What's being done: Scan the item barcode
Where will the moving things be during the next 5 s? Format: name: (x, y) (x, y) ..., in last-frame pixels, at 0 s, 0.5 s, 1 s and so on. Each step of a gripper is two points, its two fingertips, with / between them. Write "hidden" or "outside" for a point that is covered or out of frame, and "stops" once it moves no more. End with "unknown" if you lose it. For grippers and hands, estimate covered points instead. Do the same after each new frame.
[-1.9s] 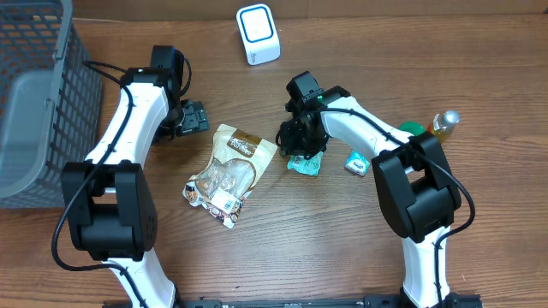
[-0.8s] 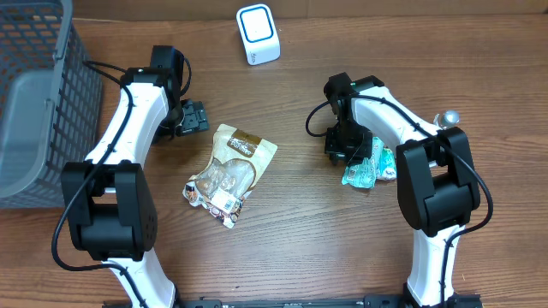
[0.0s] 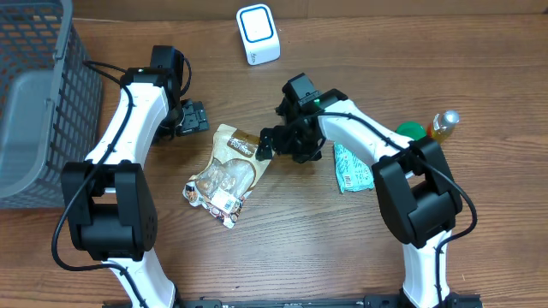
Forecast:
beige and brown snack pouch: (230, 174) (230, 174) (230, 174) (230, 174) (230, 174) (231, 170) (232, 166) (237, 162) (258, 147) (264, 141) (263, 141)
robot's left gripper: (159, 139)/(198, 129) (159, 139)/(198, 129) (159, 139)/(198, 129) (175, 140)/(212, 127) (196, 143)/(196, 143) (197, 173)/(199, 172) (201, 192)/(202, 192) (211, 176)/(213, 176) (229, 158)/(233, 158) (233, 156)/(237, 156) (233, 156)/(237, 156)
robot's right gripper: (259, 158)/(293, 159) (241, 166)/(275, 162) (242, 166)/(276, 162) (242, 166)/(276, 162) (242, 166)/(276, 162) (242, 166)/(276, 162) (242, 166)/(276, 162) (256, 167)/(280, 165) (261, 161)/(288, 158) (272, 133)/(306, 139) (273, 126)/(297, 127)

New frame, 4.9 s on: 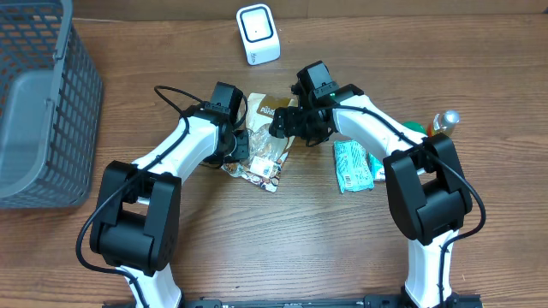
beige and brown snack pouch: (264, 141) (262, 138) (262, 137) (265, 140) (269, 147) (276, 154) (271, 161) (266, 169) (267, 170) (270, 170) (271, 169)
robot's left gripper: (233, 156)/(237, 156) (234, 156)/(236, 156) (234, 156)/(236, 156) (234, 155)/(237, 155) (236, 155)/(246, 153) (230, 156)/(256, 149) (221, 165)/(253, 158) (209, 163)/(244, 156) (212, 156)/(243, 151) (221, 160)/(245, 157) (230, 161)/(249, 159)
robot's right gripper: (273, 131)/(301, 134) (271, 98)/(284, 97) (258, 100)/(258, 100) (284, 115)/(286, 115) (293, 126)/(293, 126) (307, 151)/(307, 151) (290, 189)/(290, 189) (281, 194)/(287, 194) (287, 192)/(300, 190) (286, 190)/(299, 188) (286, 187)/(292, 186)

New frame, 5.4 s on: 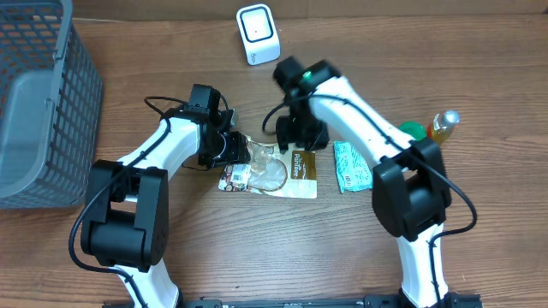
robot's left gripper: (232, 162)/(249, 159) (232, 162)/(249, 159) (232, 162)/(249, 160) (232, 162)/(249, 160) (232, 162)/(249, 160) (232, 162)/(250, 160) (231, 162)/(253, 159) (219, 162)/(252, 155) (182, 133)/(216, 121) stops
robot's right gripper: (285, 151)/(308, 150) (289, 148)/(320, 150) (280, 149)/(309, 153) (276, 152)/(304, 157) (269, 153)/(291, 158) (267, 160)/(277, 163) (270, 160)/(278, 162) (271, 160)/(279, 162) (271, 160)/(280, 162) (269, 160)/(280, 162) (274, 156)/(281, 158)

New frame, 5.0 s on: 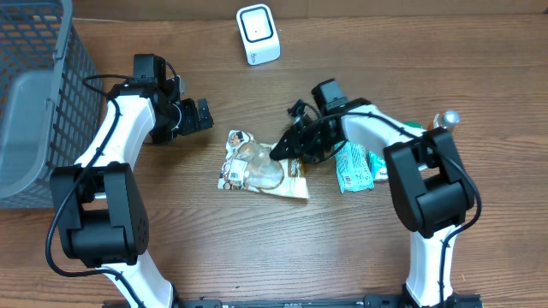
beige and brown snack pouch: (265, 168) (275, 150) (277, 150) (277, 150) (278, 135) (278, 96) (270, 47) (263, 7) (261, 6) (259, 5) (253, 22)
robot's right gripper: (274, 156)/(281, 158) (283, 139)/(286, 139) (285, 141)/(288, 140) (285, 141)/(288, 140) (285, 139)/(288, 139) (294, 78)/(298, 77) (297, 25)/(302, 21) (277, 19)/(281, 14) (274, 1)/outside (259, 24)/(263, 20) (256, 47)/(259, 43)

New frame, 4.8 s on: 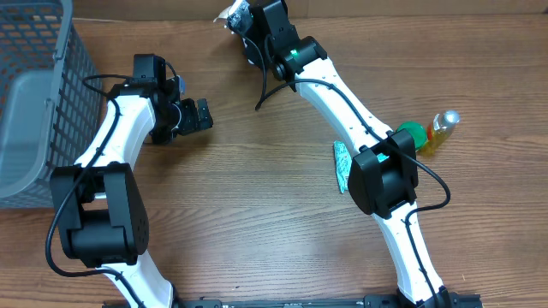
beige and brown snack pouch: (253, 19) (251, 25) (255, 24) (261, 21) (267, 29) (272, 55) (274, 107) (277, 160) (274, 174) stops
robot's right gripper: (257, 39)/(260, 35) (254, 49)/(258, 45) (266, 42)/(269, 39) (263, 44)/(266, 41) (263, 44)/(267, 42) (282, 77)/(286, 75) (285, 138)/(288, 137) (279, 152)/(293, 146) (279, 150)/(304, 140) (286, 129)/(322, 124) (287, 133)/(323, 130)

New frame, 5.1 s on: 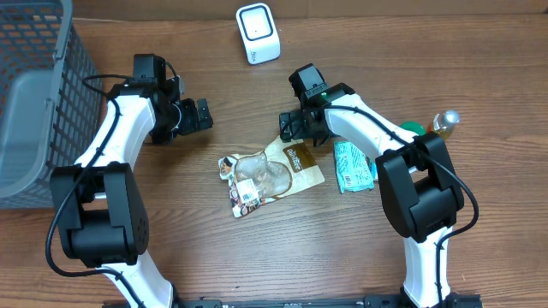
robot's right gripper: (287, 134)/(322, 131) (290, 127)/(325, 125) (293, 123)/(329, 122) (293, 123)/(329, 122) (293, 123)/(329, 122) (293, 124)/(328, 123) (240, 129)/(279, 117) (283, 79)/(333, 67) (449, 45)/(508, 52) (454, 120)/(513, 126) (437, 201)/(494, 214)

